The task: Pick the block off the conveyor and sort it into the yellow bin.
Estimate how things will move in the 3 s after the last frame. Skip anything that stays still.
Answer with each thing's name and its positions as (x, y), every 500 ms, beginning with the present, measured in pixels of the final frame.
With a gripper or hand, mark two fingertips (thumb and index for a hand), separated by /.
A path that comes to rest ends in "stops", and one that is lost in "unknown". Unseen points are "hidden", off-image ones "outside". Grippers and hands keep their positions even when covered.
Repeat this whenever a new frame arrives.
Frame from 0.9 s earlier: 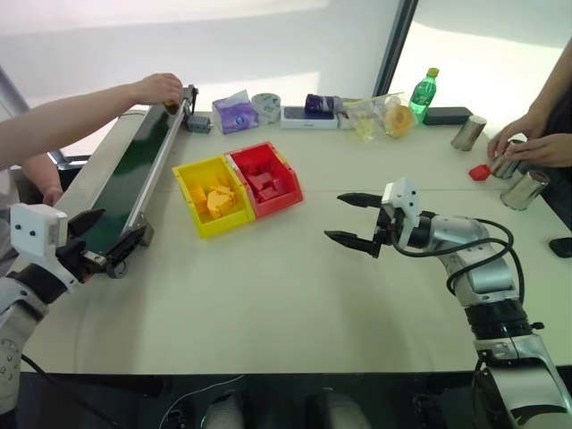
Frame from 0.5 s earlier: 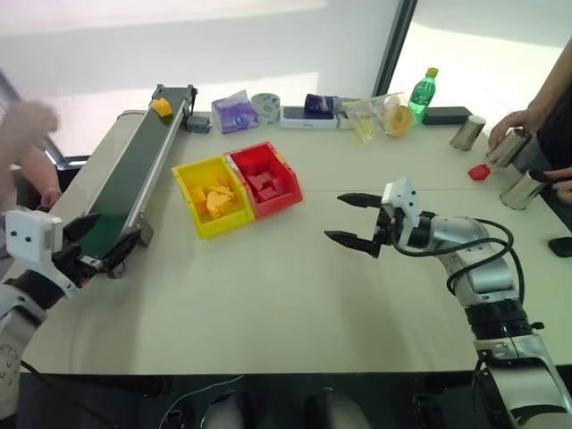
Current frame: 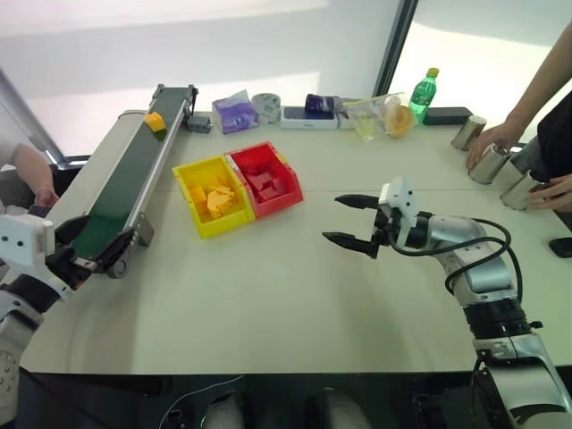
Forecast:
yellow block: (155, 122) (147, 139) (135, 161) (122, 184) (109, 209) (91, 239) (90, 196)
metal cup: (524, 190) (500, 186) (500, 185) (505, 185) (509, 185) stops
left gripper: (90, 215)/(134, 230) (24, 247)/(80, 247) (20, 248)/(77, 244) (31, 241)/(86, 236) (44, 233)/(96, 227) (73, 240)/(110, 238) (71, 202)/(104, 197)
person's left hand in the image on the left: outside (30, 241)/(20, 256) outside outside outside (16, 259)/(9, 268) (25, 248)/(16, 260)
person's right hand in the image on the left: (38, 207)/(54, 206) (38, 210)/(49, 212) (36, 212)/(47, 213) (34, 214)/(46, 214) stops
person's left hand in the image on the right: (500, 150)/(468, 169) (509, 152)/(475, 169) (508, 152)/(475, 165) (504, 151)/(473, 159) (508, 139)/(476, 138) (492, 95)/(484, 92) (500, 97)/(491, 93)
person's right hand in the image on the right: (549, 181)/(527, 196) (511, 179)/(498, 189) (507, 178)/(494, 187) (512, 178)/(498, 186) (524, 174)/(505, 185) (566, 193)/(558, 211) (563, 183)/(554, 199)

